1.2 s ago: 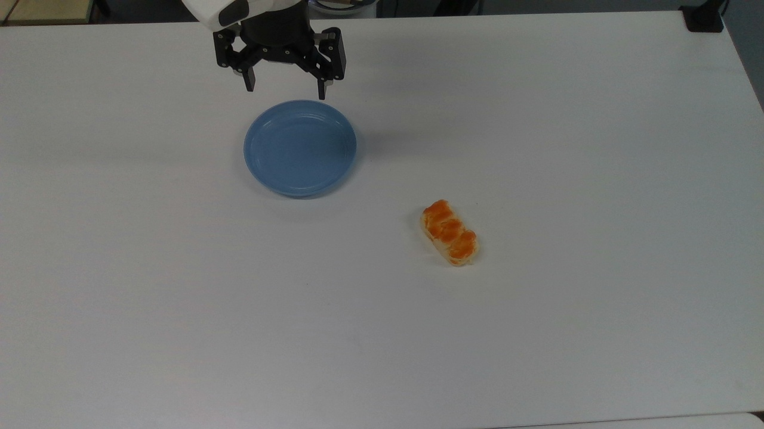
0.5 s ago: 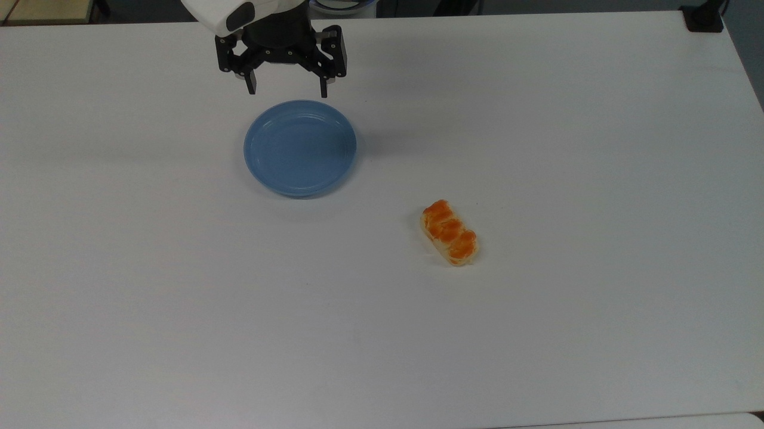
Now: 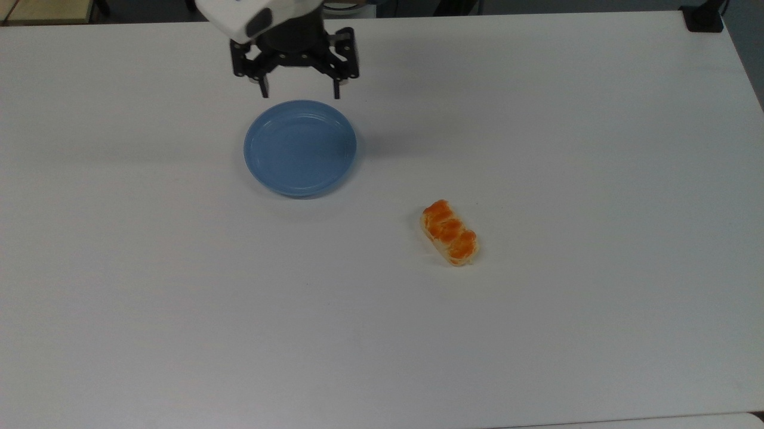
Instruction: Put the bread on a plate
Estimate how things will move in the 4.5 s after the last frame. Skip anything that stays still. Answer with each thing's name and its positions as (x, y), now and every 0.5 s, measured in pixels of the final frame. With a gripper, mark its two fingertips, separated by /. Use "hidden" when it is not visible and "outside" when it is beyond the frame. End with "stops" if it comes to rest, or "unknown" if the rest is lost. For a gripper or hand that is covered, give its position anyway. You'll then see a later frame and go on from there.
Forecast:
orange-topped bread: (450, 232) (450, 232) (450, 232) (450, 232) (449, 233) (438, 233) (359, 186) (317, 157) (310, 146) (307, 150)
gripper: (270, 92)/(335, 93) (353, 157)/(412, 150) (396, 198)/(448, 187) (416, 229)/(464, 217) (430, 244)/(470, 235) (432, 243)/(451, 240) (353, 189)/(369, 187) (307, 152)/(324, 152) (289, 142)/(325, 143) (277, 140)/(330, 141)

